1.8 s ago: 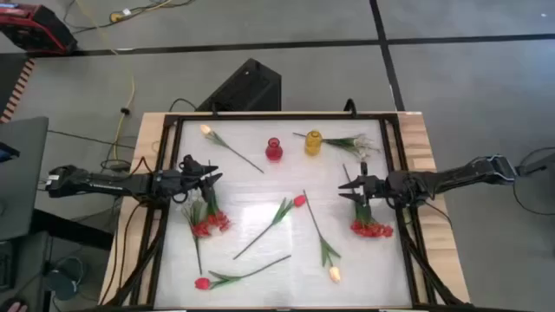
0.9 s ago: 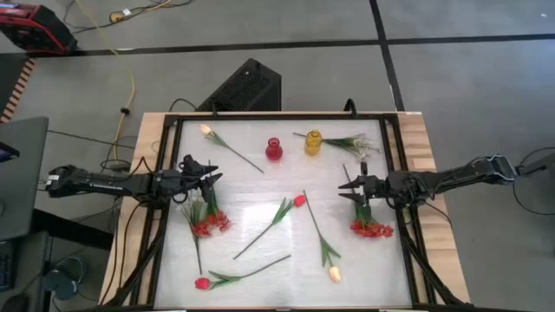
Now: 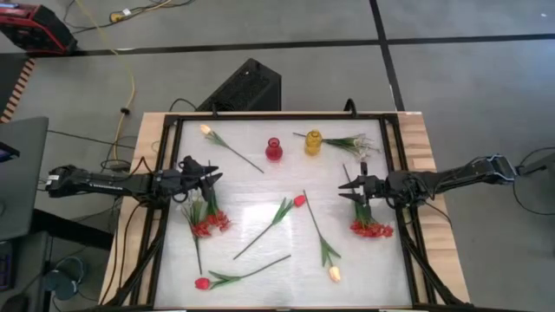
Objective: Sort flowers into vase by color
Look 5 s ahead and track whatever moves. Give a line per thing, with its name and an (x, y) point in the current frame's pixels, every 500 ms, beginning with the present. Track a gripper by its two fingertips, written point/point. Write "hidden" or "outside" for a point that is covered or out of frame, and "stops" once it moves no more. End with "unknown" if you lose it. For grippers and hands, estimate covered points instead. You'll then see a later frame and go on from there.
red flower bunch: (368, 213) (368, 213) (368, 213) (368, 213) (368, 213) (368, 213) (357, 208) (344, 202) (329, 187) (307, 137) (294, 107)
robot's left gripper: (219, 169)/(223, 174) (215, 160)/(219, 164) (222, 156)/(225, 163) (232, 151)/(237, 162) (233, 154)/(238, 165) (233, 155)/(238, 166) stops
robot's right gripper: (339, 194)/(338, 188) (338, 193)/(338, 187) (340, 177)/(340, 170) (351, 167)/(346, 162) (357, 176)/(347, 177) (358, 188)/(348, 189) (357, 200)/(350, 201) (337, 213)/(336, 213) (309, 169)/(309, 168) (288, 120)/(289, 120) (278, 120)/(278, 119)

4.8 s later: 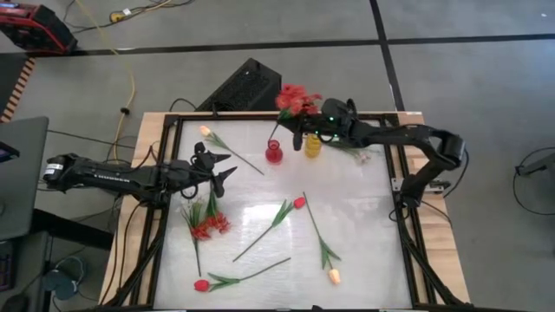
red flower bunch: (294, 107) (293, 109) (289, 113) (281, 119) (281, 116) stops
red flower bunch: (212, 212) (212, 212) (212, 212) (212, 212) (212, 212) (212, 212) (211, 212) (212, 213) (218, 208) (226, 176) (231, 136)
robot's left gripper: (231, 156)/(237, 167) (231, 158)/(236, 168) (230, 158)/(236, 168) (232, 160)/(237, 170) (223, 181)/(227, 190) (219, 180)/(221, 192) (216, 177)/(207, 185) (215, 189)/(205, 193) (218, 186)/(218, 187) (248, 172)/(248, 173) (249, 130)/(249, 131)
robot's right gripper: (278, 120)/(278, 120) (279, 122)/(279, 121) (279, 129)/(280, 127) (281, 134)/(284, 128) (296, 151)/(299, 140) (305, 194)/(302, 182) (309, 219)/(304, 206) (311, 221)/(305, 209) (311, 220)/(306, 207) (312, 222)/(307, 209) (313, 217)/(307, 204)

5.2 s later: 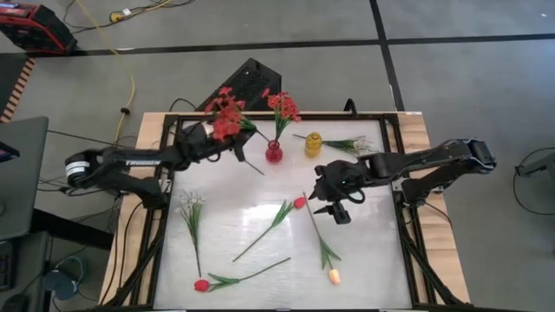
red flower bunch: (232, 117) (247, 116) (254, 116) stops
red tulip: (275, 223) (275, 223) (275, 223) (275, 223) (275, 223) (275, 223) (275, 223) (275, 223) (275, 223) (271, 218) (279, 194)
robot's left gripper: (257, 129)/(257, 129) (265, 132)/(265, 132) (261, 134)/(261, 134) (260, 131)/(263, 135) (250, 135)/(254, 142) (255, 178)/(254, 187) (260, 206)/(260, 214) (266, 223)/(267, 230) (269, 225)/(270, 233) (265, 221)/(265, 222) (275, 189)/(275, 189)
robot's right gripper: (315, 214)/(310, 201) (317, 215)/(312, 201) (316, 215)/(311, 201) (312, 213)/(308, 199) (313, 213)/(310, 200) (318, 214)/(310, 202) (312, 225)/(303, 218) (314, 219)/(308, 212) (317, 222)/(312, 215) (317, 224)/(312, 217) (331, 218)/(327, 211)

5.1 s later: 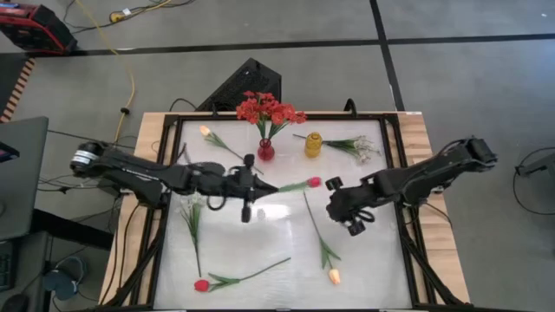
red tulip: (281, 189) (274, 199) (268, 209) (268, 209) (268, 209) (270, 191) (271, 168) (273, 143) (274, 118) (275, 114) (279, 116)
robot's left gripper: (279, 190)/(279, 190) (275, 182)/(275, 182) (256, 199)/(258, 203) (264, 208)/(266, 216) (261, 211)/(261, 214) (265, 196)/(265, 196) (256, 163)/(256, 163) (259, 133)/(259, 133) (273, 122)/(273, 122) stops
robot's right gripper: (329, 216)/(326, 210) (318, 211)/(316, 205) (315, 212)/(313, 207) (313, 215)/(311, 209) (314, 215)/(312, 209) (315, 215)/(313, 210) (311, 214)/(309, 208) stops

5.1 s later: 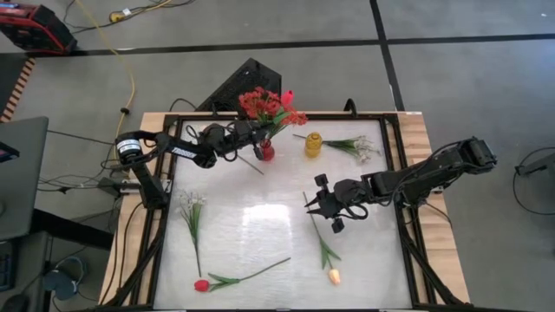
red tulip: (280, 116) (281, 117) (281, 117) (281, 119) (280, 122) (281, 126) (282, 130) stops
robot's left gripper: (275, 124)/(275, 124) (276, 126)/(276, 126) (276, 125)/(276, 126) (276, 126)/(277, 128) (273, 122)/(276, 128) (270, 125)/(272, 130) (263, 131)/(265, 135) (262, 141)/(263, 146) (260, 162)/(261, 167) (260, 169)/(261, 174) (260, 170)/(261, 175)
robot's right gripper: (307, 212)/(305, 207) (307, 213)/(305, 208) (308, 213)/(306, 208) (310, 214)/(308, 208) (311, 214)/(309, 208) (311, 213)/(309, 207) (310, 212)/(308, 206) (300, 182)/(301, 176) (300, 143)/(302, 138) (301, 140)/(303, 134) (306, 123)/(308, 118)

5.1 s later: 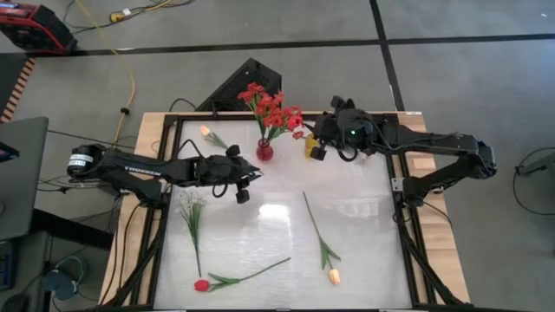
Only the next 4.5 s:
red tulip: (282, 131) (277, 132) (270, 131) stops
robot's left gripper: (260, 170)/(261, 175) (259, 171)/(260, 176) (259, 170)/(260, 175) (255, 173)/(256, 178) (242, 219)/(242, 224) (246, 254)/(245, 260) (260, 284)/(260, 290) (256, 280)/(257, 286) (248, 273)/(248, 278) (246, 272)/(247, 278)
robot's right gripper: (304, 124)/(306, 119) (292, 127)/(294, 122) (279, 126)/(281, 121) (286, 129)/(288, 124) (319, 178)/(319, 172) (316, 214)/(315, 209) (312, 232)/(310, 227) (320, 256)/(317, 251) (316, 251)/(313, 246) (315, 246)/(312, 242)

